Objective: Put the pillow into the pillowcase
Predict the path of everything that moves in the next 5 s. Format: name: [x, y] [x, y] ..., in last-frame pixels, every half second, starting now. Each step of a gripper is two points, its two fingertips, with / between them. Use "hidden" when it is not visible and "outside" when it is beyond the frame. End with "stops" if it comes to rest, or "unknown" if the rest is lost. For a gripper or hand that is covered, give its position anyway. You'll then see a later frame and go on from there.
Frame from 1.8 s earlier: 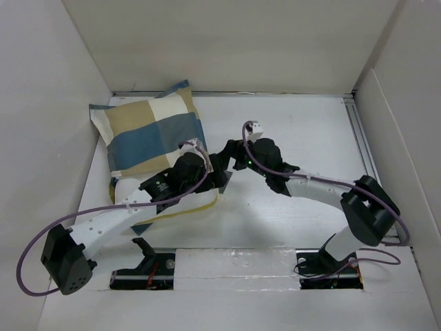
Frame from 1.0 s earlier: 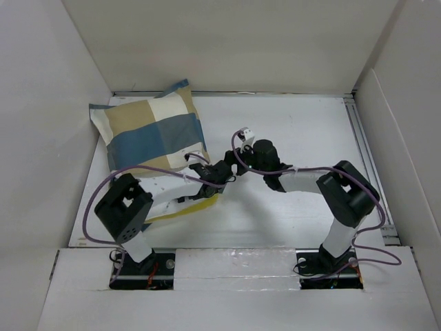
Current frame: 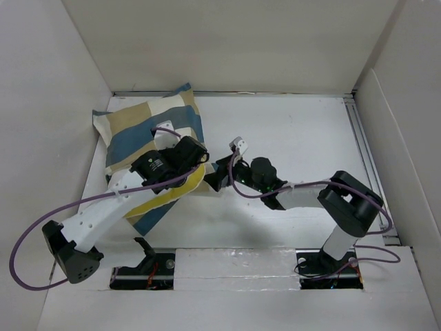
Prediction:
white pillow with yellow band: [153, 155] [151, 153] [158, 155] [195, 148] [233, 141] [245, 138] [245, 138] [248, 138] [228, 133] [264, 161] [263, 180]
blue and tan checked pillowcase: [152, 149] [151, 148] [157, 149] [200, 146] [244, 143] [260, 141] [260, 141] [263, 141] [245, 146] [273, 174] [270, 192]
robot's left gripper: [177, 166]/[179, 165] [170, 162]/[171, 162] [184, 171]/[185, 170] [195, 160]/[196, 160] [199, 160]/[200, 160] [162, 154]/[181, 137] [182, 149]/[196, 137] [198, 134]/[199, 133] [200, 100]/[200, 99] [225, 115]/[226, 115] [233, 133]/[234, 133]
robot's right gripper: [202, 175]/[216, 161] [189, 154]/[207, 146] [203, 152]/[203, 152] [220, 187]/[220, 187] [203, 198]/[221, 187] [219, 165]/[242, 160] [206, 122]/[228, 119] [218, 126]/[218, 126] [196, 107]/[196, 107] [193, 114]/[193, 114] [206, 118]/[205, 116]

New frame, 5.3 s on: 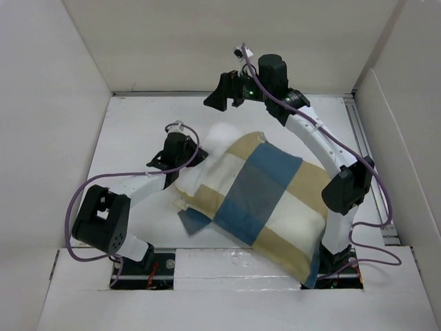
white pillow with yellow band: [254, 194] [253, 195] [253, 197] [253, 197] [247, 168] [239, 129] [244, 119] [242, 132] [256, 141] stops
blue and tan checked pillowcase: [260, 203] [260, 203] [260, 205] [260, 207] [257, 173] [253, 124] [260, 100] [255, 121] [265, 132] stops
robot's left gripper: [205, 153]/[207, 153] [195, 163]/[212, 153] [208, 127]/[224, 119] [229, 136]/[229, 136] [227, 117]/[227, 116] [225, 124]/[225, 125] [227, 130]/[228, 130] [215, 133]/[224, 130] [192, 150]/[207, 137] [183, 183]/[201, 171] [197, 167]/[211, 158]
robot's right gripper: [204, 101]/[218, 94] [230, 119]/[253, 116] [244, 146]/[247, 145] [245, 141]/[245, 141] [223, 110]/[223, 110] [205, 110]/[205, 110] [185, 135]/[185, 135] [199, 125]/[202, 124] [216, 126]/[229, 126] [221, 160]/[241, 149] [249, 169]/[272, 168]

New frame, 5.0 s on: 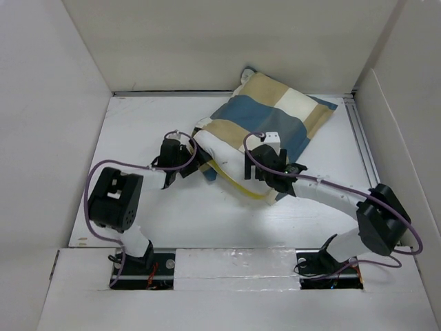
white pillow with yellow band: [258, 141] [257, 141] [244, 140] [236, 151] [234, 158] [229, 165] [226, 169] [227, 169] [224, 155] [219, 142] [217, 138]
blue and tan checked pillowcase: [266, 132] [266, 133] [254, 132] [241, 142] [233, 150] [227, 159] [224, 164] [226, 164] [223, 152] [218, 139] [216, 134]
robot's left gripper: [197, 167]/[211, 158] [209, 154]/[210, 154] [197, 149]/[198, 149] [168, 163]/[188, 155] [198, 143]/[215, 136] [187, 172]/[209, 165] [230, 156]/[259, 162] [228, 192]/[247, 210] [239, 197]/[240, 199] [225, 118]/[226, 118] [222, 138]/[247, 145]
robot's right gripper: [249, 169]/[272, 168] [247, 160]/[269, 161] [254, 157]/[277, 160] [283, 150]/[302, 160] [266, 116]/[284, 124] [217, 123]/[234, 122] [286, 110]/[307, 117] [292, 134]/[314, 137] [289, 137]/[310, 139] [284, 147]/[302, 152] [274, 152]/[291, 157]

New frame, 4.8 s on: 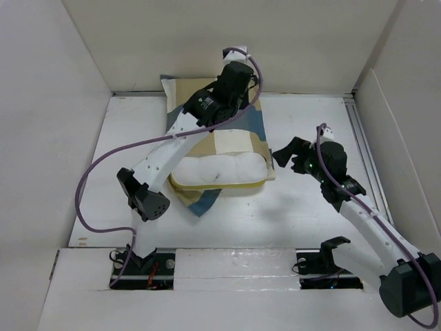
white pillow with yellow band: [217, 138] [217, 138] [217, 139] [219, 138] [234, 125] [242, 128] [245, 130] [249, 142] [252, 153] [255, 163] [248, 153]
blue and tan checked pillowcase: [216, 134] [216, 134] [216, 135] [218, 136] [229, 135] [238, 142] [241, 145] [246, 152] [250, 159] [253, 165] [244, 156]
robot's left gripper: [239, 97]/[243, 97] [215, 153]/[239, 163] [221, 172]/[239, 182] [232, 160]/[233, 160] [244, 102]/[245, 102] [261, 103]/[262, 103] [259, 106]/[260, 105] [258, 110]/[259, 110] [258, 120]/[259, 120] [247, 148]/[248, 147] [239, 141]/[268, 139]
robot's right gripper: [274, 152]/[292, 157] [273, 152]/[291, 156] [275, 152]/[293, 155] [280, 150]/[298, 153] [275, 157]/[291, 162] [254, 154]/[271, 163] [255, 145]/[270, 160] [268, 159]/[268, 159] [270, 178]/[270, 178] [279, 185]/[290, 187] [282, 179]/[282, 179]

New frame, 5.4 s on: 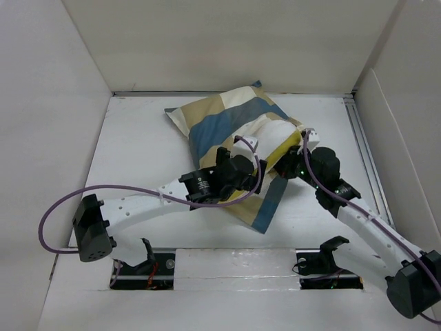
white pillow with yellow band: [241, 145] [238, 143] [240, 143] [251, 138] [251, 137] [250, 137] [254, 131] [256, 128] [259, 127] [263, 127] [273, 133]
blue and tan checked pillowcase: [237, 148] [238, 148] [238, 150] [251, 148] [250, 147] [248, 146] [253, 144] [256, 142] [259, 139] [266, 145] [269, 157]
robot's left gripper: [233, 166]/[260, 176] [228, 162]/[254, 177] [233, 156]/[254, 170] [245, 145]/[249, 146] [237, 139]/[242, 139] [240, 152]/[245, 152] [260, 143]/[264, 142] [261, 138]/[265, 137] [257, 137]/[262, 136] [253, 133]/[257, 132] [263, 142]/[267, 141]
robot's right gripper: [270, 161]/[270, 161] [260, 157]/[260, 157] [258, 162]/[258, 162] [266, 155]/[266, 155] [263, 155]/[280, 155] [269, 148]/[289, 150] [269, 157]/[278, 159] [264, 152]/[283, 157] [272, 151]/[273, 151] [277, 154]/[277, 154] [260, 173]/[260, 173]

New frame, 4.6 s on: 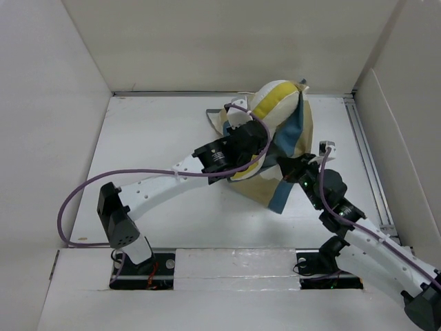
white pillow with yellow band: [263, 127] [274, 134] [278, 139] [276, 141] [268, 144] [221, 152] [222, 154] [224, 156] [222, 160] [224, 163] [219, 165]
blue and tan checked pillowcase: [267, 146] [269, 159] [273, 168] [277, 173] [276, 176] [230, 179] [228, 183] [229, 185] [229, 189] [236, 189] [235, 192]
robot's left gripper: [254, 134]/[259, 133] [263, 143]/[267, 143] [272, 170]/[276, 170] [277, 182]/[280, 181] [279, 186]/[283, 184] [235, 175]/[260, 168] [242, 178]/[267, 182] [249, 169]/[272, 174] [258, 160]/[278, 160] [275, 173]/[276, 173] [265, 177]/[266, 176]
robot's right gripper: [277, 157]/[277, 157] [260, 175]/[260, 175] [273, 190]/[273, 190] [294, 189]/[294, 189] [303, 187]/[303, 187] [289, 185]/[289, 185] [283, 185]/[283, 185] [275, 185]/[275, 185] [270, 197]/[270, 197] [287, 191]/[287, 191] [297, 177]/[297, 177]

